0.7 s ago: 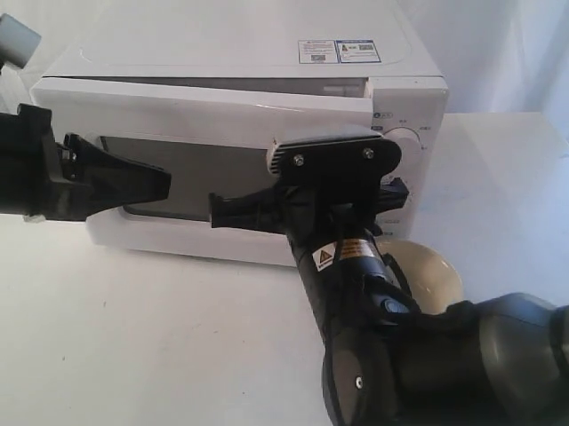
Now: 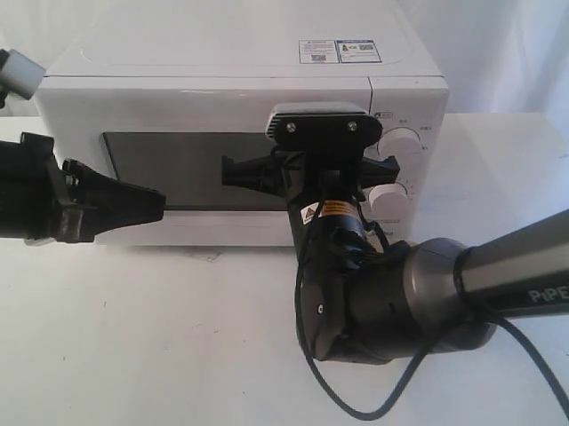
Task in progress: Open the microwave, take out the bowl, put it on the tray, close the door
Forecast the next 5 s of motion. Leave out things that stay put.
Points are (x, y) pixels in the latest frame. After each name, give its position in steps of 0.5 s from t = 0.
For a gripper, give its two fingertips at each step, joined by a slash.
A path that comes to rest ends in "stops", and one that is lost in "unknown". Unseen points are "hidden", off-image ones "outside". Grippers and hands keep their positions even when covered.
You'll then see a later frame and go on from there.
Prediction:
left gripper: (164, 209)/(163, 201) (165, 208)/(164, 201) (163, 205)/(162, 198) (153, 191)/(152, 183) (35, 237)/(33, 226) outside outside outside outside outside outside
right gripper: (304, 160)/(313, 160) (319, 166)/(328, 166) (331, 170)/(340, 170) stops

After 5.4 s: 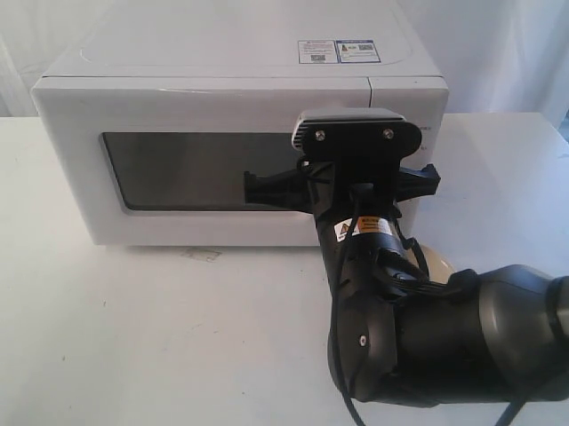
right gripper: (332, 170)/(340, 170) (332, 170)/(340, 170) (347, 163)/(356, 164) outside outside outside outside outside outside outside outside

